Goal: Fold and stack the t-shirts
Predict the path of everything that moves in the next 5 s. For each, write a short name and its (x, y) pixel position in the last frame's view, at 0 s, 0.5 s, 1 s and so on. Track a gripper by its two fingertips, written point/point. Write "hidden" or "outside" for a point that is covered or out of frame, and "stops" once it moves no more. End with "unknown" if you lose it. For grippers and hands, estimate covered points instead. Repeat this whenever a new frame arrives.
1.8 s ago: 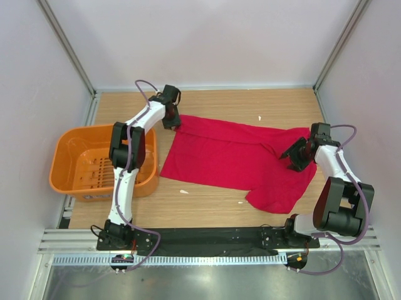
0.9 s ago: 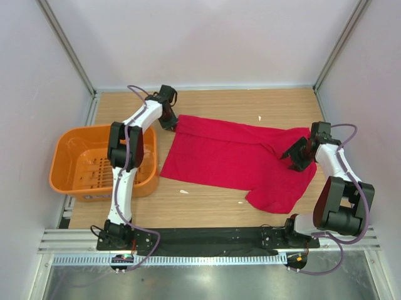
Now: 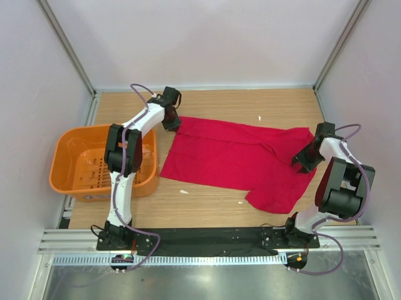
red t-shirt: (244, 160) (244, 160) (244, 160) (245, 158) (246, 154) (248, 149) (247, 150) (247, 154) (246, 159) stops
robot's left gripper: (176, 130)/(176, 130) (176, 129)/(176, 129) (176, 128)/(176, 128) (177, 116)/(177, 116) (182, 103)/(182, 103) (183, 100)/(183, 100) (183, 95)/(183, 95) (180, 106)/(180, 106) (178, 111)/(178, 111) (178, 119)/(178, 119) (179, 124)/(179, 124)
robot's right gripper: (292, 166)/(298, 171) (294, 165)/(299, 169) (296, 163)/(296, 163) (313, 123)/(313, 123) (314, 106)/(314, 106) (312, 88)/(312, 88) (308, 94)/(308, 94) (314, 105)/(314, 105) (311, 130)/(311, 130) (312, 139)/(312, 139) (312, 144)/(312, 144)

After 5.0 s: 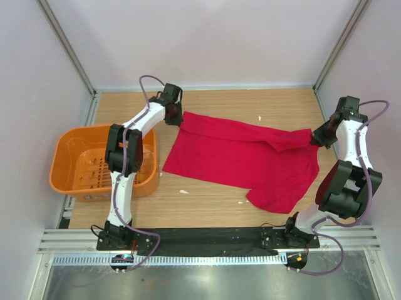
red t-shirt: (246, 159) (247, 156) (247, 153) (247, 149) (247, 151) (247, 155) (246, 158) stops
robot's left gripper: (179, 124)/(179, 124) (183, 107)/(183, 107) (188, 98)/(188, 98) (186, 94)/(186, 94) (185, 102)/(185, 102) (183, 104)/(183, 104) (180, 122)/(180, 122) (179, 124)/(179, 124) (174, 129)/(179, 129) (191, 115)/(194, 114) (198, 119)/(201, 118)
robot's right gripper: (312, 144)/(312, 144) (313, 123)/(313, 123) (312, 101)/(312, 101) (309, 92)/(309, 92) (309, 102)/(309, 102) (313, 117)/(313, 117) (313, 134)/(313, 134) (315, 142)/(315, 142) (316, 148)/(319, 152) (293, 136)/(301, 142) (299, 124)/(309, 131)

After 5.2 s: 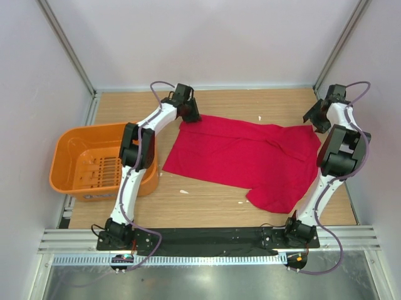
red t-shirt: (246, 159) (243, 154) (240, 146) stops
robot's left gripper: (198, 121)/(201, 119) (191, 117)/(194, 115) (185, 117)/(192, 112) (203, 109)/(205, 108) (250, 131)/(252, 130) (250, 134)/(253, 132) (234, 123)/(237, 122) (203, 121)/(206, 119) (187, 120)/(190, 118) (183, 120)/(186, 118) (182, 119)/(185, 118)
robot's right gripper: (305, 122)/(315, 130) (302, 122)/(303, 122) (295, 102)/(303, 109) (302, 119)/(305, 122) (287, 141)/(292, 146) (294, 139)/(298, 144) (292, 139)/(295, 143) (295, 137)/(295, 137) (297, 137)/(297, 137) (295, 145)/(295, 145) (291, 152)/(292, 153)

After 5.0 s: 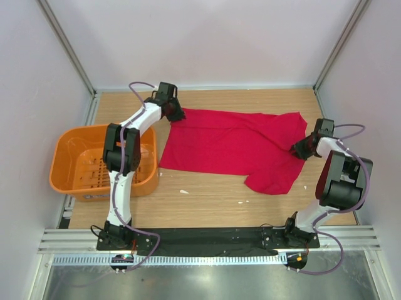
robot's left gripper: (182, 119)/(185, 117) (180, 115)/(183, 113) (181, 114)/(183, 112) (180, 113)/(182, 111) (178, 112)/(182, 108) (192, 124)/(198, 123) (175, 160)/(178, 160) (176, 159)/(179, 159) (176, 159)/(180, 159) (174, 162)/(179, 161) (171, 167)/(177, 167)
robot's right gripper: (291, 151)/(293, 153) (297, 113)/(304, 119) (295, 113)/(301, 119) (303, 115)/(303, 115) (298, 102)/(303, 107) (307, 115)/(320, 125) (268, 173)/(274, 177) (271, 178)/(280, 186) (289, 179)/(295, 187) (292, 167)/(302, 176) (277, 166)/(287, 175)

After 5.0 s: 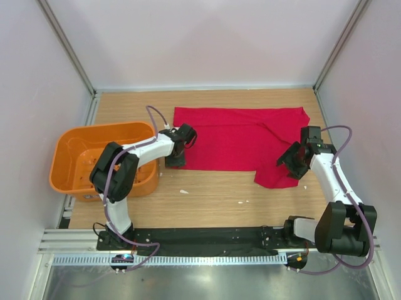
red t-shirt: (244, 143) (244, 143) (244, 143) (243, 143) (243, 143) (243, 143) (243, 143) (241, 139) (242, 133) (240, 130) (240, 130)
robot's left gripper: (171, 167)/(177, 166) (171, 166)/(177, 165) (171, 164)/(180, 164) (175, 163)/(175, 163) (176, 163)/(176, 163) (176, 163)/(176, 163) (176, 164)/(176, 164) (177, 159)/(177, 159) (180, 140)/(180, 140) (179, 136)/(179, 136) (180, 133)/(180, 133)
robot's right gripper: (278, 166)/(288, 175) (277, 167)/(286, 176) (276, 168)/(286, 178) (280, 173)/(287, 181) (278, 178)/(284, 184) (281, 181)/(283, 183) (285, 181)/(285, 181) (297, 164)/(297, 164) (291, 125)/(291, 125) (287, 111)/(287, 111) (287, 109)/(287, 109)

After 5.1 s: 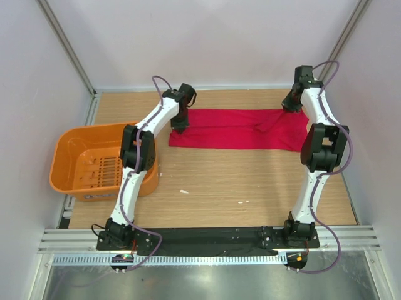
red t-shirt: (240, 129) (240, 129) (240, 129) (240, 129) (240, 129) (240, 129) (240, 129) (241, 131) (244, 138) (245, 146) (244, 155)
robot's left gripper: (180, 133)/(180, 133) (170, 126)/(177, 127) (185, 136)/(187, 136) (178, 140)/(180, 139) (178, 140)/(180, 140) (178, 141)/(181, 141) (186, 136)/(192, 136) (184, 143)/(189, 143) (189, 154)/(194, 155) (214, 186)/(220, 186) (218, 183)/(226, 184)
robot's right gripper: (286, 111)/(286, 111) (284, 105)/(292, 110) (273, 118)/(282, 126) (260, 128)/(267, 137) (260, 128)/(263, 132) (255, 100)/(259, 106) (281, 112)/(293, 123) (284, 134)/(293, 142) (293, 130)/(306, 138) (274, 113)/(289, 126) (274, 123)/(290, 134)

